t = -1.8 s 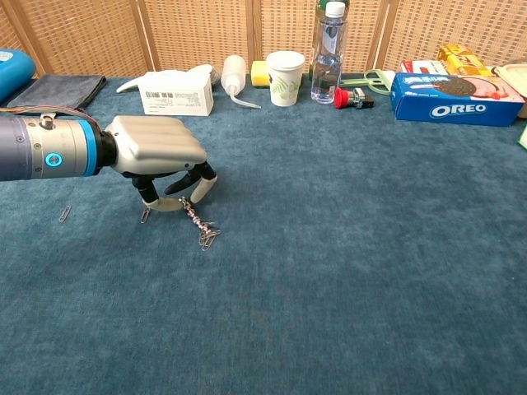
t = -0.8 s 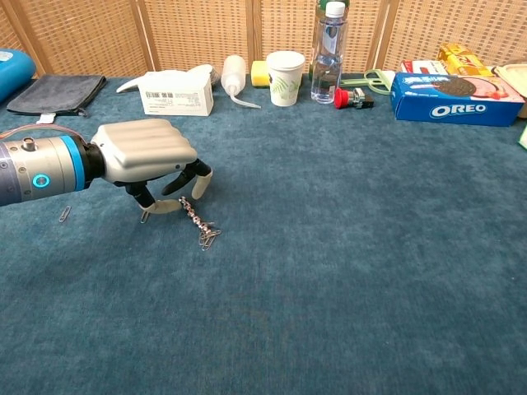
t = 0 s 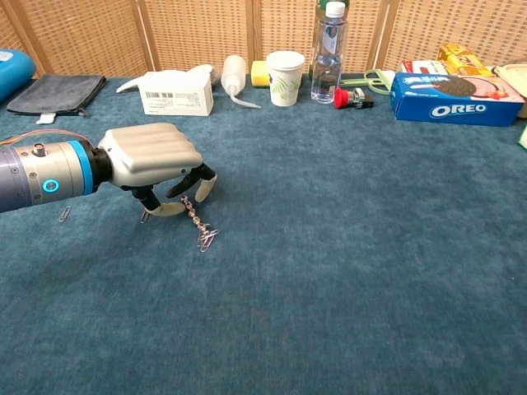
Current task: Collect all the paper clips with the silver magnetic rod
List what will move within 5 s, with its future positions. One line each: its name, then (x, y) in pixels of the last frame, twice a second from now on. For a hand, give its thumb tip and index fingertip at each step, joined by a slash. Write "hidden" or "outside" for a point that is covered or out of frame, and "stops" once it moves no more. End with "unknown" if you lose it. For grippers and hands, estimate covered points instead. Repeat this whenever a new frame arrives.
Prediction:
silver magnetic rod: (195, 216) (196, 216) (192, 214) (189, 185) (150, 145) (100, 187) (111, 194) (121, 198) (118, 186) (109, 162) (44, 152)
metal paper clip: (146, 215) (146, 215) (146, 215) (146, 215) (146, 215) (146, 215) (146, 215) (147, 214) (144, 208) (138, 199) (81, 193)
metal paper clip: (207, 244) (207, 244) (205, 242) (205, 217) (156, 174) (106, 217) (118, 223) (125, 225) (122, 213) (114, 191) (53, 182)
metal paper clip: (210, 235) (212, 235) (208, 233) (208, 207) (170, 171) (120, 214) (131, 221) (138, 222) (136, 211) (128, 191) (70, 183)
metal paper clip: (201, 239) (202, 238) (197, 236) (194, 212) (164, 176) (113, 215) (124, 221) (129, 222) (126, 212) (120, 193) (61, 183)
five-fingered robot hand: (183, 207)/(198, 200) (183, 210)/(195, 202) (181, 206)/(188, 199) (176, 174)/(184, 167) (137, 132)/(145, 124) (86, 174)/(95, 167) (100, 183)/(107, 176) (109, 187)/(117, 179) (105, 175)/(113, 167) (94, 151)/(101, 144) (29, 140)/(35, 132)

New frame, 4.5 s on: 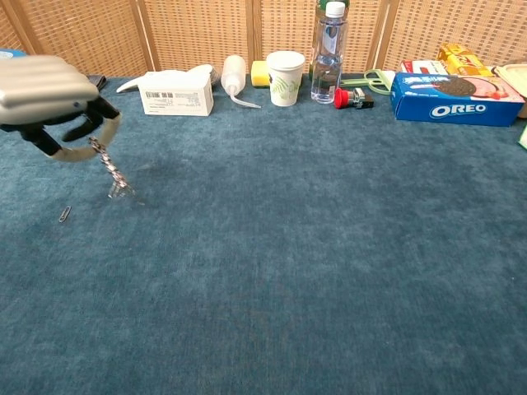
silver magnetic rod: (109, 162) (44, 152) (6, 187) (9, 192) (29, 179) (36, 193) (44, 195) (26, 179) hidden hidden hidden
metal paper clip: (138, 199) (81, 193) (25, 209) (31, 216) (50, 212) (56, 214) (63, 214) (47, 196) hidden hidden hidden
metal paper clip: (65, 214) (65, 214) (65, 214) (65, 214) (65, 214) (66, 214) (68, 211) (57, 193) hidden hidden hidden
metal paper clip: (114, 191) (53, 182) hidden (12, 208) (39, 206) (45, 218) (48, 218) (31, 200) hidden hidden hidden
metal paper clip: (128, 191) (70, 183) (16, 199) (20, 207) (45, 204) (51, 214) (59, 210) (42, 194) hidden hidden hidden
metal paper clip: (120, 193) (61, 183) (11, 199) (15, 207) (42, 205) (48, 217) (54, 213) (37, 196) hidden hidden hidden
five-fingered robot hand: (94, 151)/(101, 144) (29, 140)/(35, 132) outside outside (15, 170)/(21, 161) (23, 184)/(29, 175) (30, 185)/(38, 177) (12, 167)/(17, 159) outside outside outside

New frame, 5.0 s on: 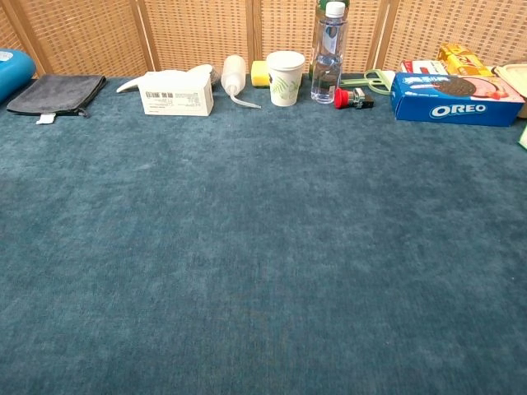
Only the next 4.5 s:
silver magnetic rod: hidden hidden hidden hidden (10, 124) (39, 132) (63, 155) stops
metal paper clip: hidden hidden hidden hidden (24, 137) (56, 150) (72, 168) stops
metal paper clip: hidden hidden hidden hidden (27, 142) (61, 150) (76, 165) stops
metal paper clip: hidden hidden hidden hidden hidden (38, 149) (56, 169) stops
metal paper clip: hidden hidden hidden hidden (20, 136) (52, 152) (71, 174) stops
metal paper clip: hidden hidden hidden hidden (16, 135) (45, 149) (63, 169) stops
five-fingered robot hand: outside outside outside outside outside (12, 106)/(22, 93) (15, 96)/(32, 77) (0, 76)/(14, 55) outside outside

